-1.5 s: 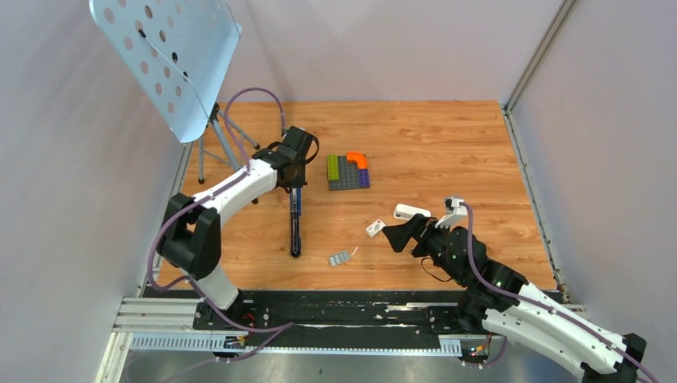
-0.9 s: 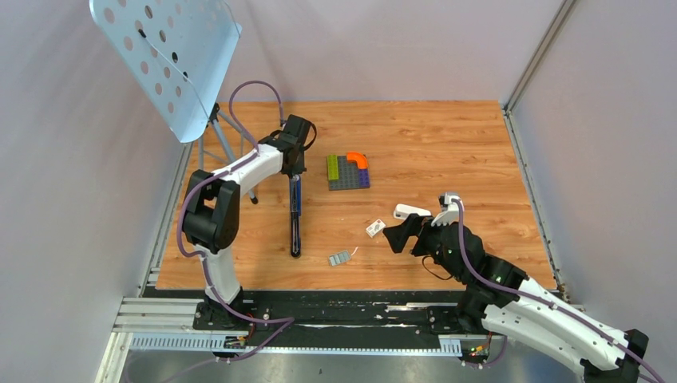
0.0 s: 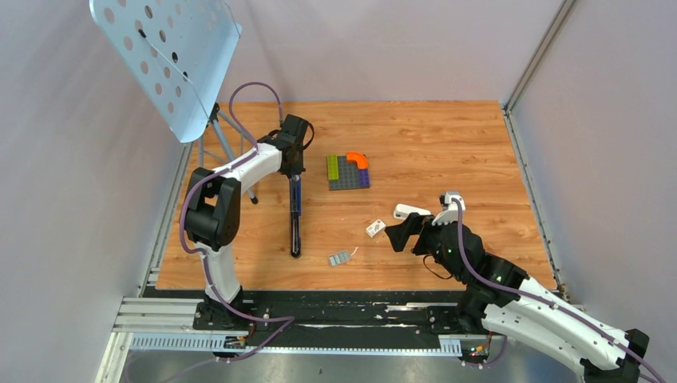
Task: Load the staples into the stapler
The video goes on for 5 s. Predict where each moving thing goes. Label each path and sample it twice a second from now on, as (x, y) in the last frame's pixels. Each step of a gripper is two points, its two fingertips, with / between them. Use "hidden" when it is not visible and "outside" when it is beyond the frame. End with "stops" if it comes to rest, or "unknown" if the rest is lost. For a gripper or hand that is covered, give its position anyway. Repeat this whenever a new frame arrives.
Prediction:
robot's left gripper: (291, 171)/(294, 171) (292, 172)/(294, 172) (292, 172)/(295, 172) (292, 172)/(294, 172) (292, 173)/(295, 172) (292, 173)/(295, 173) (291, 173)/(296, 172) (289, 173)/(298, 173) (288, 176)/(301, 176) (287, 210)/(303, 210) (295, 223)/(308, 223)
robot's right gripper: (387, 227)/(413, 226) (388, 227)/(414, 225) (388, 226)/(414, 225) (388, 226)/(414, 225) (388, 226)/(414, 225) (388, 226)/(414, 225) (388, 226)/(414, 225) (388, 226)/(414, 225) (387, 228)/(414, 227) (381, 231)/(407, 229) (349, 240)/(369, 235)

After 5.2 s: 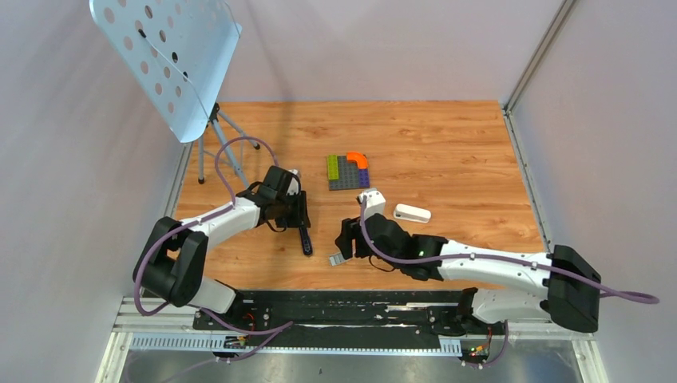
robot's left gripper: (299, 225)/(310, 224) (295, 190)/(305, 189) (290, 187)/(296, 186) (293, 186)/(297, 185) (290, 183)/(293, 183) (282, 184)/(285, 184) (283, 187)/(285, 186) (282, 186)/(286, 185) (280, 186)/(286, 185) (281, 186)/(286, 185) (286, 187)/(289, 186)
robot's right gripper: (336, 240)/(355, 234) (313, 239)/(330, 231) (302, 251)/(317, 243) (304, 254)/(315, 248) (308, 250)/(315, 246) (313, 248)/(320, 244) (315, 246)/(322, 242) (316, 246)/(323, 242) (318, 246)/(325, 242) (320, 245)/(327, 241) (322, 241)/(329, 236)

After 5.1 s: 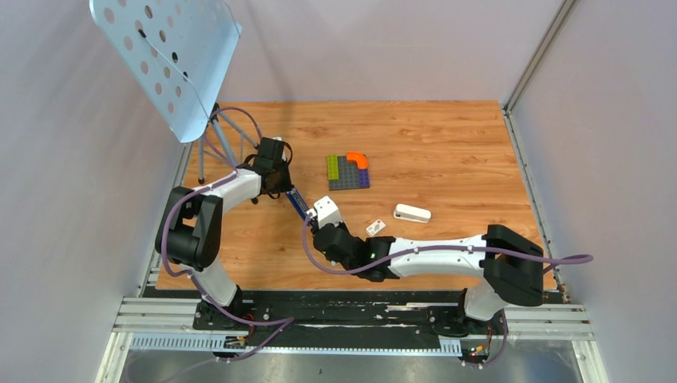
blue and black stapler: (305, 213) (309, 211) hidden hidden hidden hidden hidden hidden (327, 217) (329, 219) (332, 222)
robot's left gripper: (287, 188)/(289, 187) (292, 191)/(295, 190) (297, 192)/(299, 192) (301, 194)/(303, 193) (306, 196)/(309, 195) (310, 198)/(313, 196) (310, 199)/(314, 198) stops
robot's right gripper: (322, 239)/(329, 234) (321, 231)/(328, 226) (311, 219)/(317, 213) (304, 207)/(310, 201) (304, 198)/(310, 193) (306, 195)/(312, 190) (307, 194)/(313, 189) (307, 193)/(314, 189) (311, 194)/(317, 190) (312, 195)/(318, 191) (316, 198)/(322, 194)

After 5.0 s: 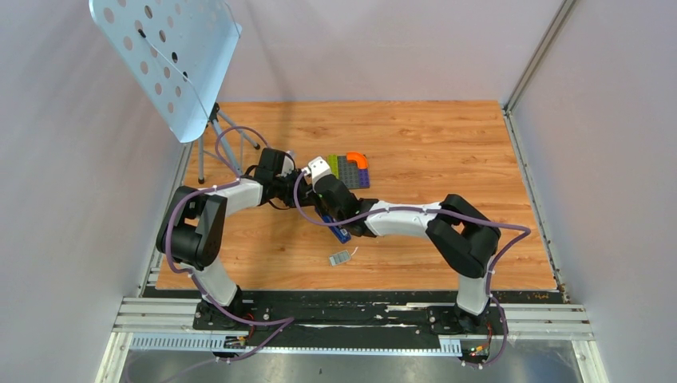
blue and black stapler: (332, 222) (333, 221) (334, 219) (338, 218) (343, 217) stops
robot's left gripper: (314, 202)/(317, 200) (312, 200)/(315, 198) (312, 198)/(315, 197) (312, 197)/(313, 196) (306, 194)/(308, 192) (305, 194)/(310, 191) (313, 193)/(321, 189) (323, 197)/(328, 195) (318, 190)/(325, 188) (303, 174)/(326, 179) (286, 191)/(308, 201)
robot's right gripper: (316, 198)/(322, 194) (315, 196)/(321, 192) (315, 195)/(321, 190) (315, 195)/(320, 190) (323, 199)/(328, 194) (323, 200)/(330, 193) (334, 194)/(339, 190) (330, 196)/(334, 193) (334, 195)/(345, 188) (379, 188)/(409, 177) (427, 216)/(458, 210)

